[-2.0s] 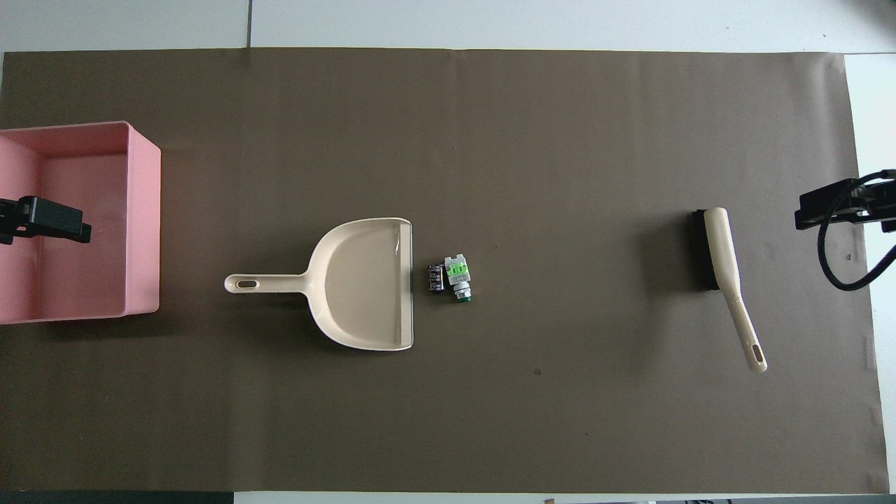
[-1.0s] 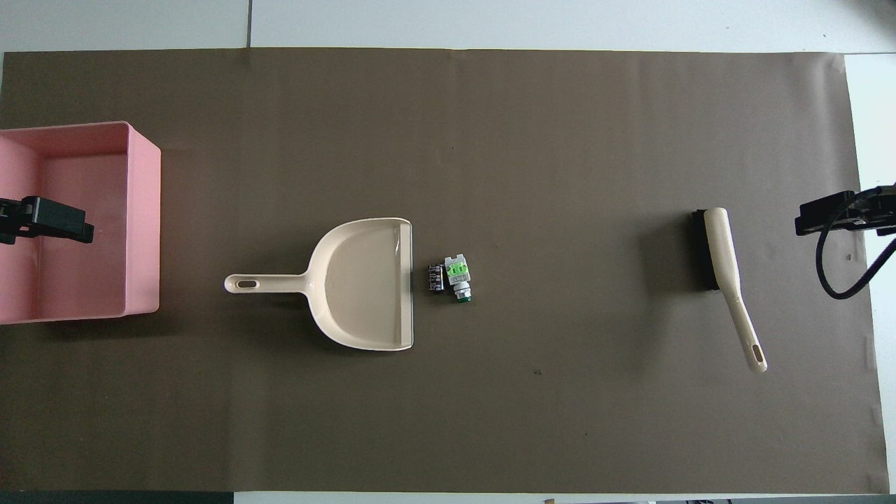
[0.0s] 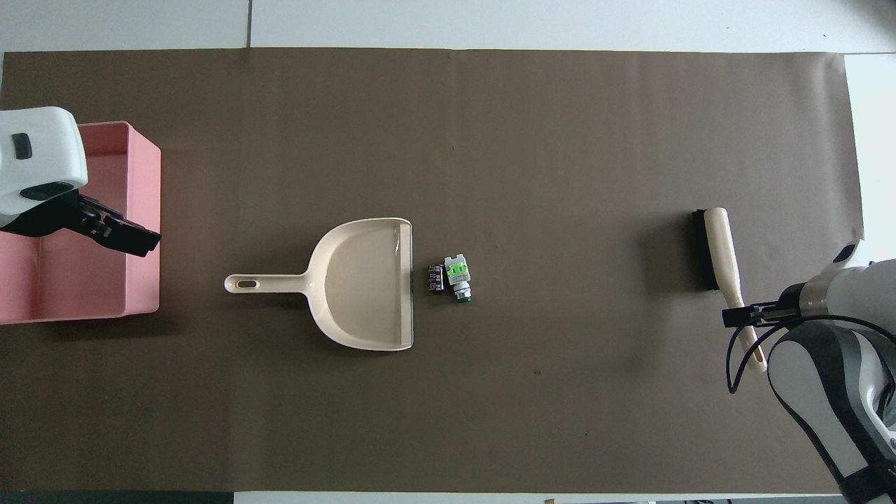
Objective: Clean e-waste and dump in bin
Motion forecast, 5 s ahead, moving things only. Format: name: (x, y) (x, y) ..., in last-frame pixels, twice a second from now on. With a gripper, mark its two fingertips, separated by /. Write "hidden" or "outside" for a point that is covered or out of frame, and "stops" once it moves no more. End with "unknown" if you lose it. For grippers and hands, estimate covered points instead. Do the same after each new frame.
beige dustpan: (344, 284) (344, 284) (344, 284) (344, 284) (345, 283) (342, 278) (324, 270) (334, 272) (354, 273) (356, 274) (348, 269)
beige hand brush with black bristles: (724, 277) (724, 277) (724, 277) (727, 274) (718, 263) (641, 268) (541, 303) (496, 314) (455, 318) (397, 326) (421, 327)
small black electronic component: (437, 277) (437, 277) (437, 277) (437, 277) (437, 277) (437, 277) (437, 277) (435, 278) (421, 283) hidden (345, 290)
green and white push-button switch: (458, 277) (458, 277) (458, 277) (458, 277) (458, 277) (458, 277) (458, 277) (456, 277) (441, 279) hidden (369, 282)
robot's left gripper: (146, 238)/(87, 206) (178, 266)/(161, 209) (242, 279)/(234, 224) (280, 300)/(274, 249) (286, 306)/(280, 259) (285, 287)/(283, 270) (257, 277)/(256, 259) (275, 272)/(276, 253) (295, 276)/(296, 258) (297, 279)/(298, 261) (280, 267)/(282, 250)
robot's right gripper: (782, 310)/(729, 316) (773, 313)/(721, 319) (761, 316)/(724, 321) (747, 318)/(733, 319) (747, 303)/(731, 304) (651, 319)/(634, 319) (554, 352)/(539, 352) (517, 359)/(502, 361) (466, 364)/(452, 365) (397, 371)/(383, 370) (421, 381)/(406, 381)

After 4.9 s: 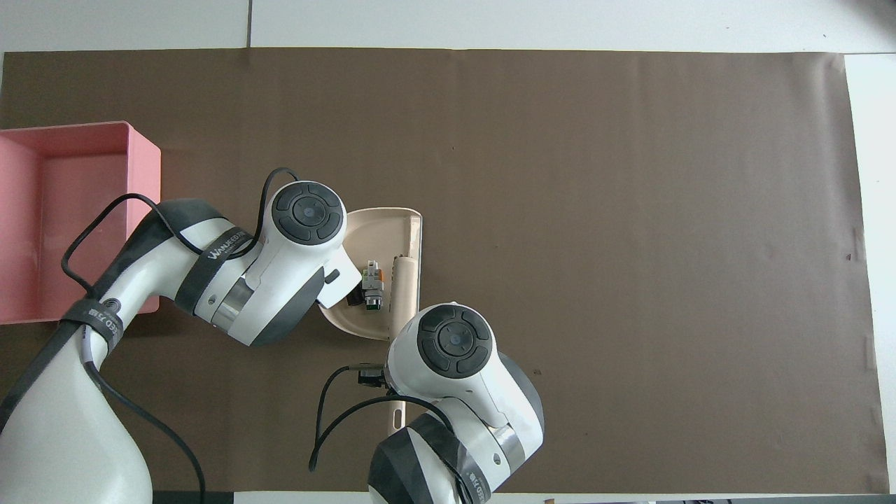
beige dustpan: (353, 273) (333, 259) (242, 233) (135, 212) (17, 208) (2, 218) (7, 225) (6, 225) (1, 220) (0, 216) hidden
beige hand brush with black bristles: (402, 330) (478, 317) (616, 291) (723, 271) stops
small black electronic component: (354, 293) (319, 282) (229, 260) (125, 243) (15, 241) hidden hidden (94, 227) (105, 222) stops
green and white push-button switch: (374, 286) (353, 271) (263, 248) (159, 229) (41, 226) (8, 236) (17, 240) (112, 230) (130, 228) stops
robot's left gripper: (289, 272)/(290, 254) (265, 261)/(266, 243) (192, 242)/(193, 222) (42, 218)/(43, 196) outside outside outside outside outside outside outside
robot's right gripper: (408, 381)/(393, 380) (485, 373)/(469, 373) (659, 326)/(642, 325) (748, 317)/(732, 318) (744, 314)/(730, 315) (747, 312)/(733, 313) (747, 319)/(731, 320) (776, 289)/(721, 291) (831, 239)/(765, 237) outside/(817, 211) outside/(816, 215)

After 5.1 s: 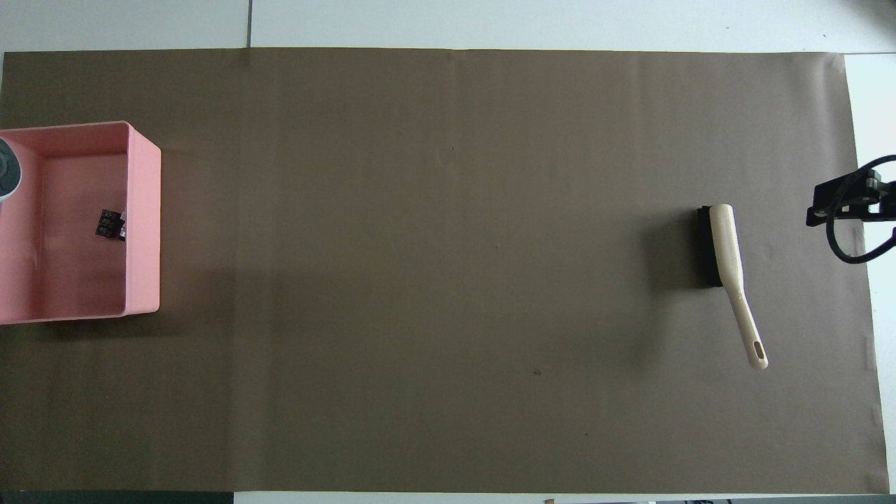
beige dustpan: hidden (39, 218) (138, 239) (259, 264) (308, 272) (319, 273) stops
robot's left gripper: outside outside (22, 224)/(28, 203) (193, 260)/(196, 241) (252, 270)/(255, 252) (247, 269)/(249, 243) (176, 275)/(157, 226) (135, 261)/(79, 236) (69, 229)/outside (57, 225)/outside (59, 226)/outside

